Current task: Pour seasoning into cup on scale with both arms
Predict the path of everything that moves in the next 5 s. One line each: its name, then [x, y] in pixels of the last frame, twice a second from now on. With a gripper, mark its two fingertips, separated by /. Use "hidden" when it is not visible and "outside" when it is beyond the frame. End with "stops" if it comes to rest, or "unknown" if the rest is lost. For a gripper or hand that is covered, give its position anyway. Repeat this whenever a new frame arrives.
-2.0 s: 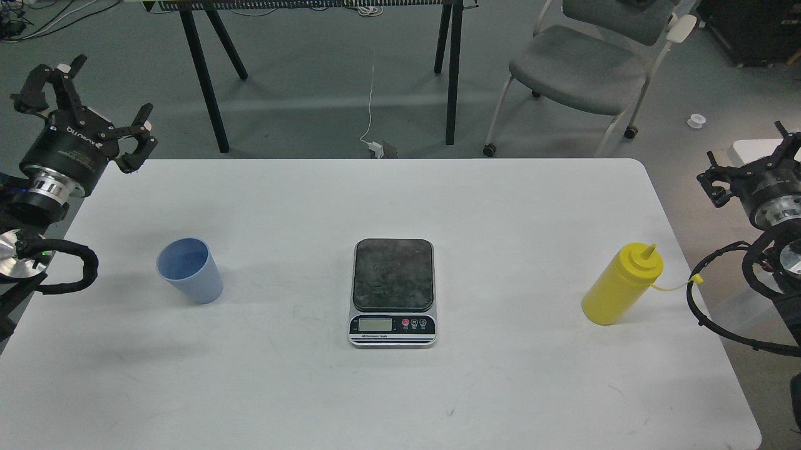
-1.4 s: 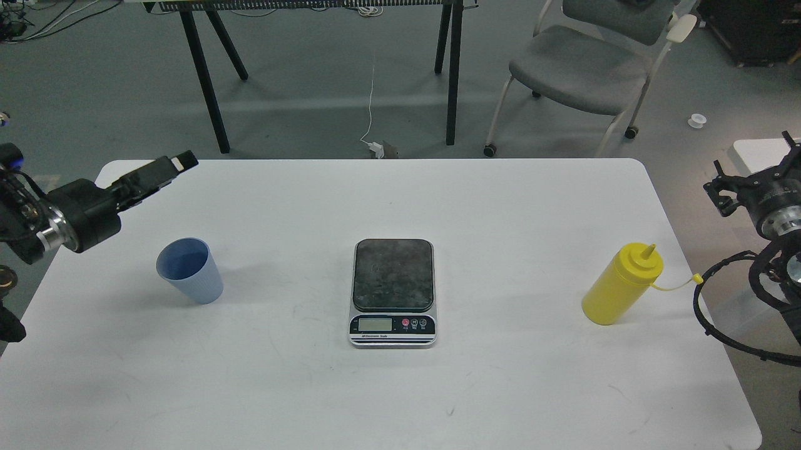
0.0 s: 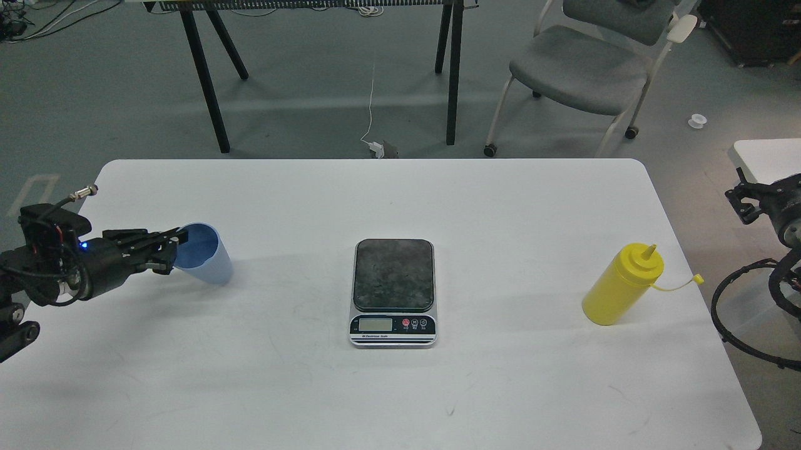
blue plastic cup: [203, 254] [317, 215] [393, 250] stops
yellow squeeze bottle: [621, 284] [621, 284] [621, 284] [621, 284] [621, 284] [621, 284] [621, 284] [621, 284] [619, 281] [615, 262] [601, 190]
robot's left gripper: [184, 238]/[182, 237] [326, 185]/[324, 183] [384, 232]/[382, 230] [396, 241]/[371, 216] [352, 44]/[342, 87] outside/[239, 16] outside/[193, 32] outside/[184, 32] outside/[180, 46] outside/[173, 47] outside/[171, 46]
robot's right gripper: outside/[745, 169] outside/[780, 175] outside/[793, 183] outside/[800, 184] outside [744, 282]/[692, 314] [652, 324]/[604, 349] [657, 309]/[607, 330] [640, 287]/[589, 306] [630, 266]/[584, 278] [629, 239]/[599, 246]

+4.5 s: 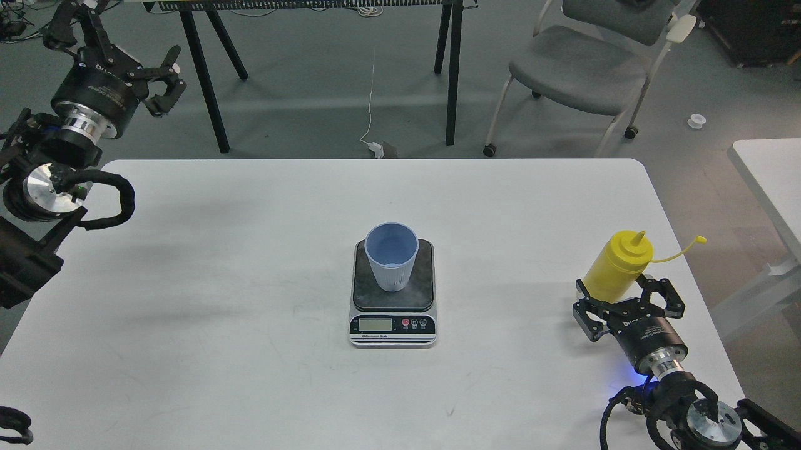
yellow squeeze bottle: [616, 269] [602, 197] [588, 125] [536, 76] [412, 118] [392, 157] [386, 164] [462, 107] [550, 136] [610, 208] [594, 252]
robot's left gripper: outside/[173, 47] outside/[171, 46] outside/[168, 47] [110, 61]/[173, 96] [104, 71]/[168, 104] [105, 72]/[169, 105] [104, 71]/[167, 104] [102, 69]/[166, 103] [105, 70]/[168, 104] [105, 76]/[167, 110] [105, 79]/[167, 113]
robot's right gripper: [630, 268]/[583, 281] [628, 243]/[598, 249] [651, 113]/[619, 131] [529, 40]/[515, 70] [374, 107]/[389, 118] [361, 151]/[380, 145] [356, 159]/[376, 151] [442, 80]/[451, 96] [552, 98]/[533, 124] [612, 184]/[583, 195] [596, 236]/[568, 243]

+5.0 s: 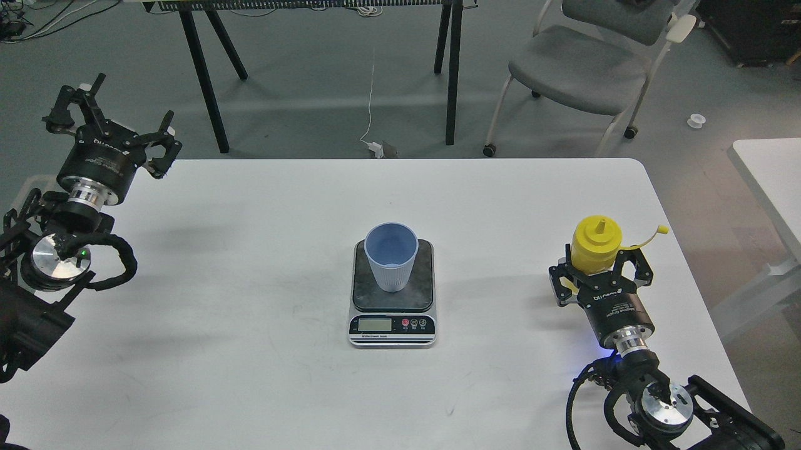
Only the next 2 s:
yellow squeeze bottle: [595, 251] [585, 266] [593, 268] [596, 273] [598, 276]
robot's right gripper: [596, 235]/[568, 242] [601, 252]/[555, 263] [625, 255]/[572, 268] [671, 283]/[614, 302] [788, 175]/[719, 203]

